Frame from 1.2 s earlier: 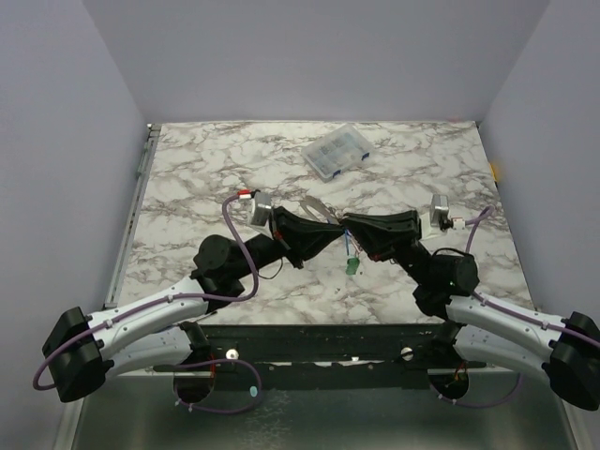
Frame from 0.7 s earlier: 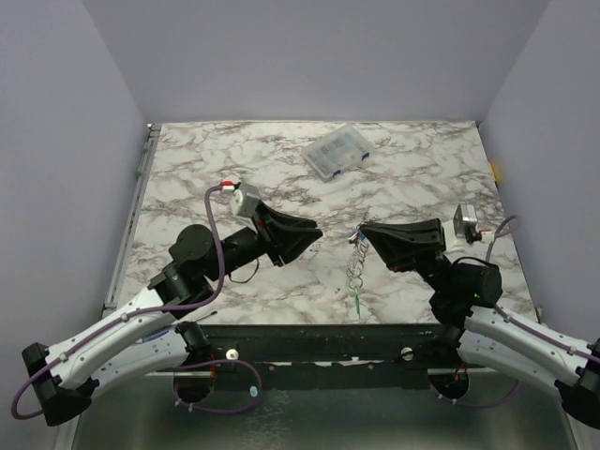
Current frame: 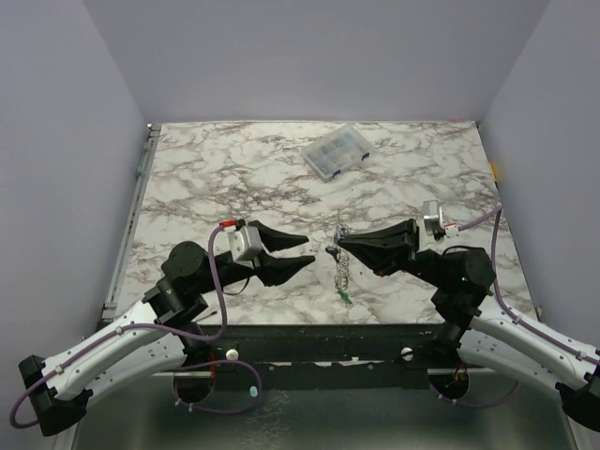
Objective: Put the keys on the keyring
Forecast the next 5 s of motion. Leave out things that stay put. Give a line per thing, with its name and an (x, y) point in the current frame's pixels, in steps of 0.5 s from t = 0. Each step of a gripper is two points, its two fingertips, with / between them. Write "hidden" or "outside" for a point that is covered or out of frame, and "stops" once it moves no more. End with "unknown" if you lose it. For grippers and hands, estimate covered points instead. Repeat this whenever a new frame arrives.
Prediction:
metal keyring plate: (340, 250) (331, 263) (331, 255) (334, 252) (336, 252) (337, 254) (334, 254) (332, 257) (330, 257) (326, 262) (318, 246)
key with green tag: (344, 295) (353, 306) (349, 298) (337, 300) (339, 298) (338, 302) (334, 301) (334, 305) (335, 302) (342, 285) (339, 264)
key with blue tag: (333, 250) (326, 269) (325, 260) (329, 251) (332, 247) (332, 249) (331, 252) (328, 255) (323, 256) hidden hidden
key with blue tag: (337, 244) (319, 256) (319, 249) (328, 242) (329, 240) (330, 242) (329, 241) (325, 245) (321, 245) hidden hidden
robot's left gripper: (310, 240)/(315, 257) (315, 259)/(316, 272) (316, 250)/(320, 271) (326, 252)/(329, 270) (328, 250)/(333, 273) (319, 241)/(326, 266) (333, 252)/(337, 272) (330, 258)/(330, 258) (327, 265)/(327, 265) (330, 260)/(330, 260) (330, 246)/(330, 246)
robot's right gripper: (341, 238)/(341, 238) (333, 259)/(333, 259) (340, 242)/(340, 242) (338, 241)/(338, 241) (338, 242)/(338, 242) (338, 244)/(338, 244) (333, 244)/(333, 244) (335, 245)/(335, 245) (332, 245)/(332, 245) (335, 247)/(342, 229) (351, 244)/(366, 232)

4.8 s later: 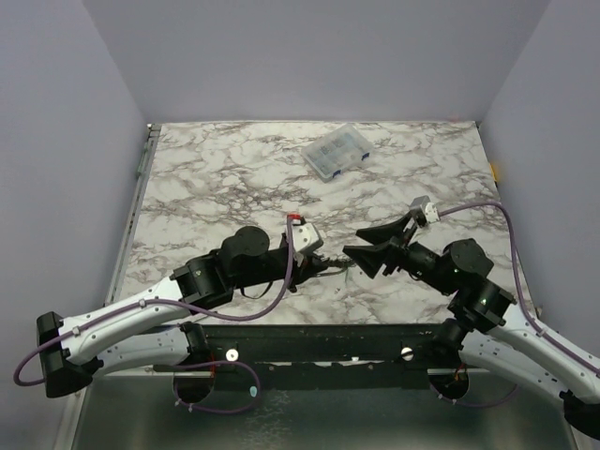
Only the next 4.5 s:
metal keyring plate: (323, 267) (311, 218) (304, 220) (307, 186) (302, 197) (298, 209) (293, 221) stops
key with green tag: (347, 273) (327, 252) (310, 248) (312, 206) (313, 220) (315, 234) (316, 247) stops
key with blue tag: hidden (315, 208) (309, 215) hidden hidden hidden (282, 216) stops
robot's left gripper: (328, 265)/(328, 265) (315, 220)/(315, 220) (306, 216)/(306, 216) (315, 180)/(315, 180) (293, 239)/(293, 239) (276, 246)/(294, 242) (237, 217)/(268, 209) (201, 210)/(237, 213) (185, 211)/(222, 210) (186, 212)/(223, 211)
robot's right gripper: (344, 246)/(356, 231) (359, 236)/(376, 228) (370, 235)/(388, 230) (371, 239)/(389, 234) (371, 241)/(390, 237) (366, 243)/(385, 239) (368, 237)/(390, 233) (380, 211)/(411, 213) (367, 211)/(399, 213) (363, 212)/(394, 211)

